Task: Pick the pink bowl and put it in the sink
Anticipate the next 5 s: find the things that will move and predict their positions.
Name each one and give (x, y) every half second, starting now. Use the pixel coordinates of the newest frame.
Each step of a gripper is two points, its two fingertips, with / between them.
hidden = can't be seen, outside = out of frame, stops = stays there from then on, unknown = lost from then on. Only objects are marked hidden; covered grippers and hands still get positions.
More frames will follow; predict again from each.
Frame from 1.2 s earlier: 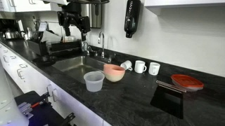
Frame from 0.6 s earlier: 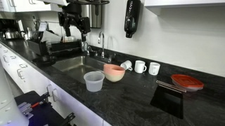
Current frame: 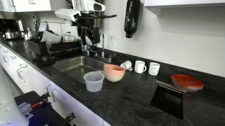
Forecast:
pink bowl: (114, 71) (114, 71) (114, 71) (114, 71) (114, 71) (114, 71) (114, 71) (114, 71) (114, 71) (115, 69) (115, 65)
gripper: (96, 50)/(86, 45) (97, 50)/(87, 46) (93, 52)/(87, 47) (93, 66)/(92, 59) (93, 66)/(94, 60) (96, 66)/(98, 58) (104, 67)/(107, 60) (109, 72)/(113, 65) (109, 72)/(112, 68) (110, 71)/(110, 70) (111, 70)/(111, 70)

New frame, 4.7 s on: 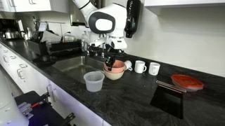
pink bowl: (115, 68) (116, 63) (108, 55) (95, 54) (88, 57) (84, 57) (75, 58) (76, 63) (77, 67) (77, 73) (77, 75)
gripper: (110, 71)/(110, 70) (112, 68)/(113, 67) (109, 56)/(109, 56) (96, 55)/(96, 55) (91, 58)/(91, 58) (89, 58)/(89, 58) (79, 59)/(79, 59) (83, 64)/(82, 64) (83, 69)/(82, 68) (82, 75)/(82, 75) (84, 75)/(82, 74)

